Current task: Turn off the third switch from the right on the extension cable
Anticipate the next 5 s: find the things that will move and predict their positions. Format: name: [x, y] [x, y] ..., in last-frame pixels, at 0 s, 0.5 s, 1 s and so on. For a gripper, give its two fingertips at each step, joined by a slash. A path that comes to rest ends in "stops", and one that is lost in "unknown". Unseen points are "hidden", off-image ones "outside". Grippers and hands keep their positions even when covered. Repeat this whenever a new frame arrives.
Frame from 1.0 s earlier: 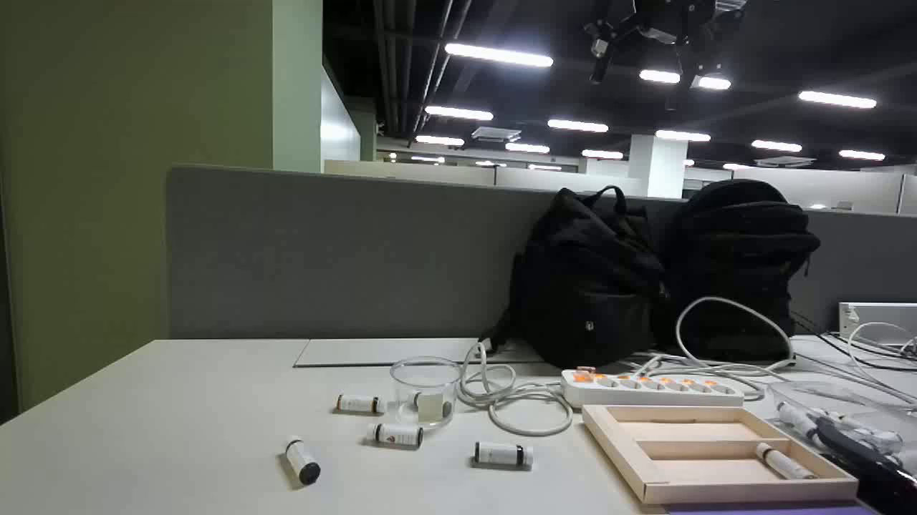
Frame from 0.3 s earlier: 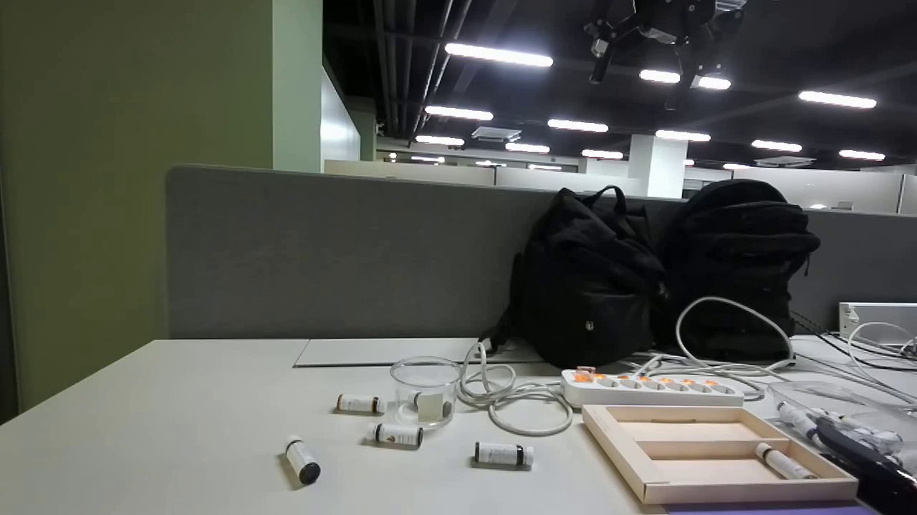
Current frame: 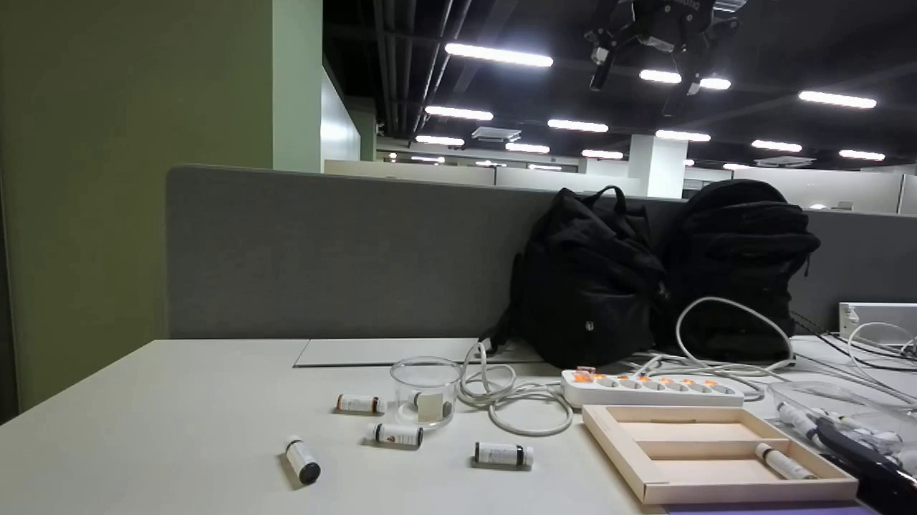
black robot gripper: [598, 89]/[666, 117] [632, 185]/[682, 202] [647, 235]/[685, 247] [651, 262]/[680, 271] [656, 289]/[675, 295] [669, 334]/[675, 335] [673, 358]/[679, 359] [672, 369]/[677, 371] [667, 374]/[673, 375] [662, 378]/[668, 379] [655, 375]/[661, 375]

